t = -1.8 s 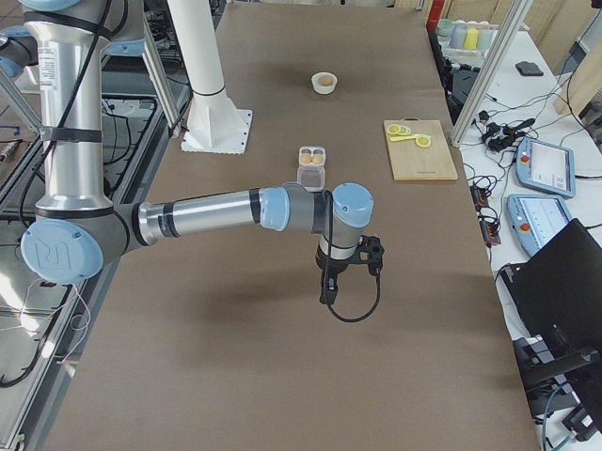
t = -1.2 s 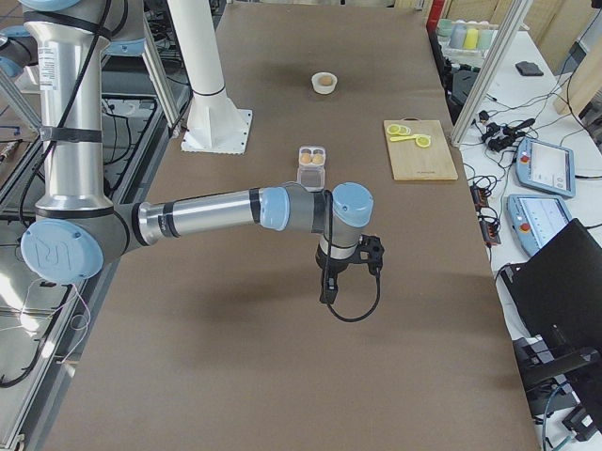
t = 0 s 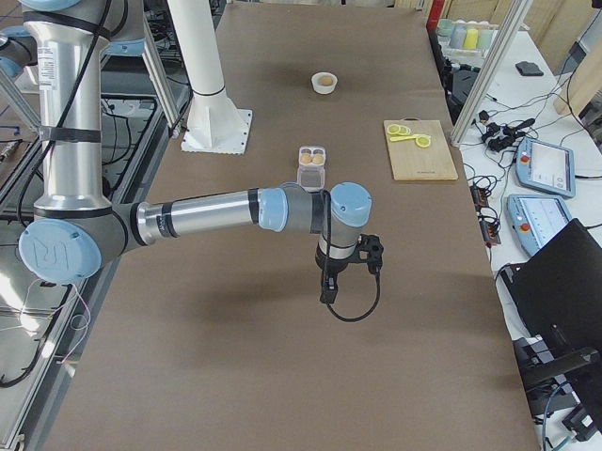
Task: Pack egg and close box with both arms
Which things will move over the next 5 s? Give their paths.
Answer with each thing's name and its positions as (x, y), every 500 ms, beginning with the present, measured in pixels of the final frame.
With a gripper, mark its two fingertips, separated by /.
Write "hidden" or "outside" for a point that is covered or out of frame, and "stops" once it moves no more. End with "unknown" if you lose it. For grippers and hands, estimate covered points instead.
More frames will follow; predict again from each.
robot's left gripper: outside/(342, 8) (343, 1)/(342, 9) (343, 1)/(341, 9) (343, 1)/(341, 9) (344, 0)/(342, 9) (344, 0)/(342, 8) outside/(345, 7) (346, 8)/(345, 14) (340, 28)/(340, 35) (332, 51)/(331, 61) (331, 64)/(329, 74)

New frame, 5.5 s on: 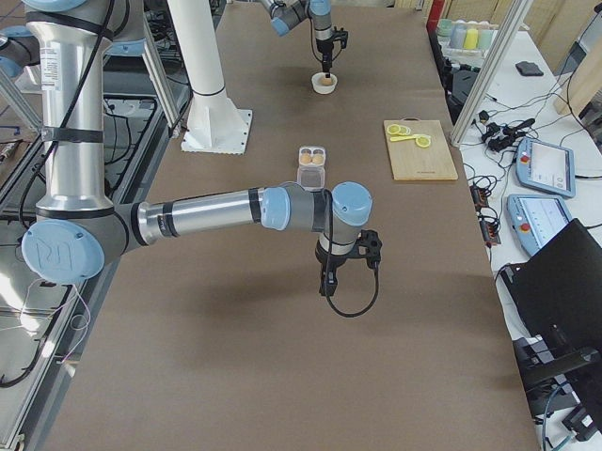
robot's left gripper: (329, 71)/(327, 80) (327, 74)/(325, 83) (325, 75)/(323, 85) (326, 77)/(324, 87) (326, 77)/(323, 87) (325, 78)/(323, 87) (325, 80)/(322, 90) (324, 81)/(322, 90) (323, 83)/(322, 89) (323, 82)/(322, 88) (322, 78)/(320, 84)

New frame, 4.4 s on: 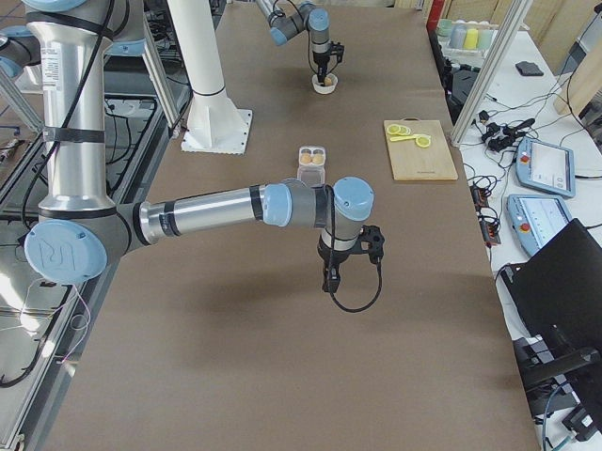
brown egg: (326, 82) (328, 76) (329, 70) (329, 73) (326, 87) (323, 100) (316, 111) (313, 121) (318, 126) (326, 132) (329, 137)
robot's left gripper: (323, 83)/(322, 89) (322, 79)/(321, 85) (323, 71)/(322, 76) (330, 71)/(330, 75) (337, 81)/(338, 83) (322, 103)/(321, 106) (312, 119)/(311, 121) (312, 127)/(311, 128) (320, 125)/(318, 126) (328, 134)/(327, 137) (329, 140)/(328, 143)
robot's right gripper: (325, 257)/(327, 288) (325, 257)/(327, 288) (327, 256)/(328, 287) (328, 254)/(330, 285) (330, 253)/(332, 283) (332, 250)/(334, 280) stops

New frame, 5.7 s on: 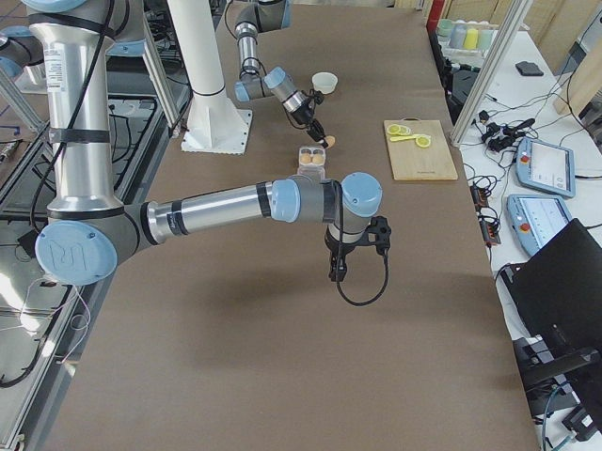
brown egg: (328, 142) (324, 144) (323, 144) (324, 143) (326, 143) (327, 142) (327, 142) (322, 147) (318, 151) stops
robot's left gripper: (328, 144)/(327, 148) (323, 146)/(322, 150) (322, 147)/(321, 150) (324, 145)/(323, 148) (327, 144)/(326, 147) (327, 144)/(326, 148) (326, 144)/(326, 148) (326, 144)/(325, 148) (327, 143)/(326, 147) (340, 132)/(339, 136) (355, 119)/(356, 126)
robot's right gripper: (332, 245)/(333, 275) (331, 244)/(333, 275) (332, 244)/(333, 275) (331, 244)/(333, 275) (332, 243)/(333, 274) (332, 242)/(333, 272) (333, 241)/(333, 272) (332, 242)/(332, 273) (332, 242)/(332, 273) (334, 240)/(335, 271) (345, 225)/(348, 255)

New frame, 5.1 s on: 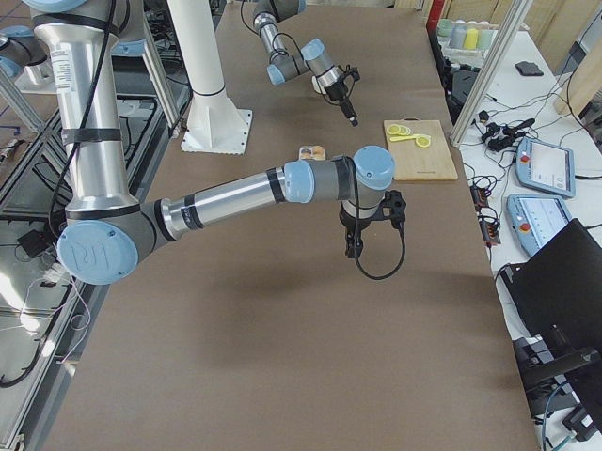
robot's left gripper: (354, 118)/(355, 125) (342, 119)/(343, 123) (329, 129)/(329, 129) (325, 135)/(325, 135) stops
robot's right gripper: (347, 219)/(351, 249) (354, 202)/(357, 231) (356, 193)/(361, 222) (359, 170)/(363, 197) (353, 153)/(353, 179) (340, 158)/(340, 183) (335, 171)/(334, 196) (326, 174)/(323, 198) (318, 171)/(314, 194) (316, 174)/(311, 196) (313, 174)/(309, 194)

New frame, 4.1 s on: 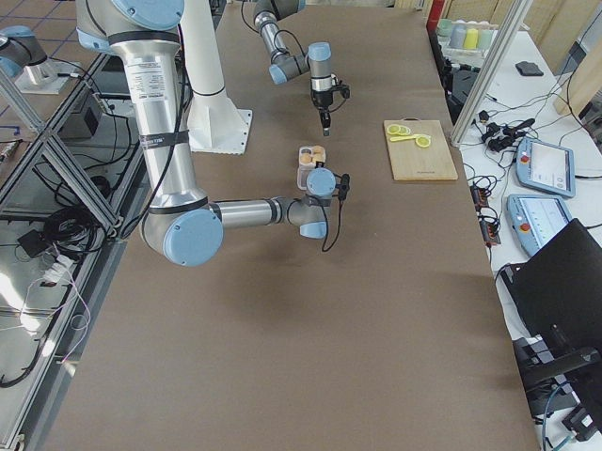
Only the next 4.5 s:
robot's right gripper: (317, 172)/(313, 195) (315, 173)/(311, 196) (312, 174)/(309, 194) (312, 177)/(308, 195) (310, 180)/(308, 195) (310, 180)/(308, 194) (310, 183)/(309, 191) stops

